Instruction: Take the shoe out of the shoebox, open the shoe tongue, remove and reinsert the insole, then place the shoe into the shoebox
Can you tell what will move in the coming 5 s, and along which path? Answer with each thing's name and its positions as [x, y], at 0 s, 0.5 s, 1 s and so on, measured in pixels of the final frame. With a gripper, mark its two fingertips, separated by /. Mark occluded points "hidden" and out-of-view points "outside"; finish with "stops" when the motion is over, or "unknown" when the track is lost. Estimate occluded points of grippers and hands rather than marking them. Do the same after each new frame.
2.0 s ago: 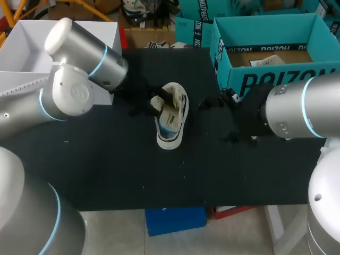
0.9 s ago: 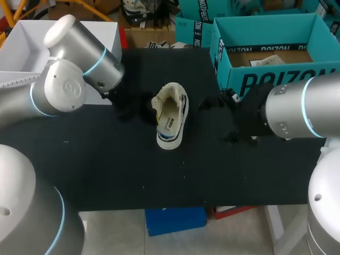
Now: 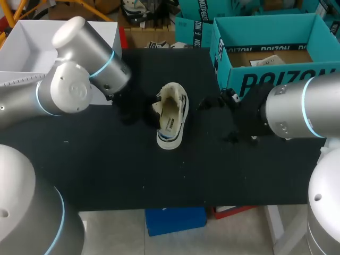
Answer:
robot's left gripper: [163, 125]/[163, 125] [167, 126]/[167, 126] [164, 129]/[164, 129] [167, 130]/[167, 130] [168, 131]/[168, 131] [171, 128]/[171, 128] [163, 117]/[163, 117] [152, 115]/[152, 115] [146, 111]/[146, 111] [142, 105]/[138, 109] [140, 91]/[140, 92]

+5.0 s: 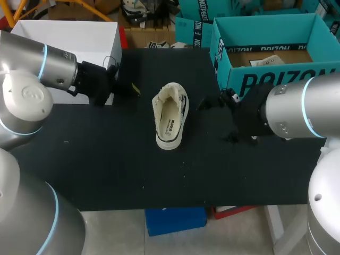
robot's left gripper: [140, 91]/[140, 92] [152, 79]/[152, 79] [167, 74]/[167, 74] [174, 83]/[174, 83] [164, 92]/[164, 92] [162, 84]/[162, 84] [164, 81]/[164, 81] [173, 87]/[173, 87] [165, 96]/[165, 96] [172, 97]/[172, 97] [158, 88]/[158, 88]

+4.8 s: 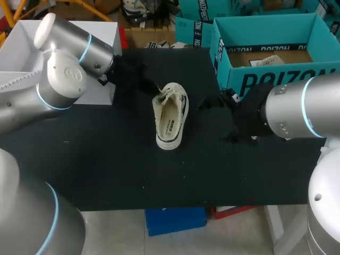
robot's left gripper: [162, 90]/[162, 90] [166, 90]/[166, 90] [176, 87]/[176, 87] [169, 96]/[169, 96] [171, 89]/[171, 89] [174, 98]/[174, 98] [176, 98]/[176, 98] [160, 89]/[160, 89] [136, 87]/[136, 87] [115, 89]/[114, 90] [112, 81]/[103, 102]
robot's right gripper: [201, 109]/[220, 134] [201, 109]/[220, 134] [201, 109]/[220, 134] [201, 109]/[220, 134] [201, 109]/[220, 134] [201, 109]/[220, 134] [201, 109]/[220, 134] [201, 109]/[220, 134] [201, 109]/[220, 134] [201, 109]/[220, 134] [204, 106]/[226, 128]

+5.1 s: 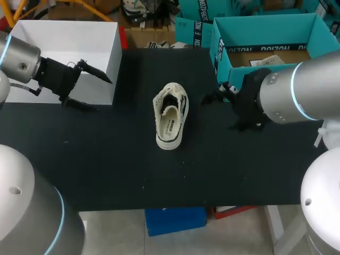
robot's right gripper: [204, 104]/[227, 124] [196, 101]/[226, 108] [195, 100]/[225, 106] [196, 93]/[224, 93] [186, 90]/[213, 87] [176, 93]/[201, 88] [174, 101]/[200, 96] [177, 105]/[202, 101] [181, 106]/[201, 103] [182, 110]/[196, 108] [181, 113]/[194, 111]

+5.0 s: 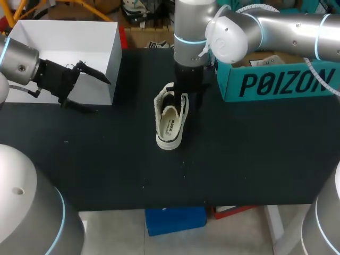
black and cream canvas shoe: [171, 116] [171, 116] [174, 114] [176, 110] [173, 89] [173, 74] [173, 60] [177, 56] [181, 53] stops
cream insole with blue underside: [171, 116] [171, 116] [174, 114] [175, 111] [173, 90] [174, 75] [176, 63] [180, 60] [184, 57] stops
robot's right gripper: [181, 113]/[194, 111] [180, 116]/[196, 115] [184, 111]/[185, 111] [185, 105]/[186, 105] [182, 83]/[182, 83] [179, 62]/[180, 62] [178, 51]/[179, 51] [182, 49]/[182, 48] [182, 45]/[182, 45] stops

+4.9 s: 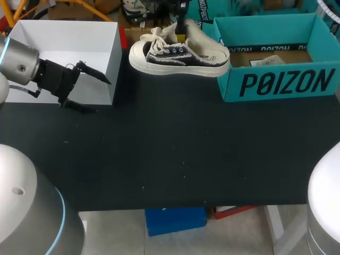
black and cream canvas shoe: [179, 52] [179, 52] [192, 39] [210, 16] [215, 9] [222, 8] [244, 6] [257, 11] [267, 18] [272, 25] [270, 31]
cream insole with blue underside: [182, 56] [182, 56] [195, 43] [213, 19] [218, 12] [225, 10] [246, 7] [259, 12] [269, 19] [274, 27] [272, 33]
robot's right gripper: [180, 44]/[180, 44] [180, 44]/[180, 44] [191, 33]/[191, 33] [208, 5]/[208, 5] [211, 0]/outside outside outside outside [269, 6]/[268, 6] [270, 14]/[270, 14] [269, 21]/[269, 21]

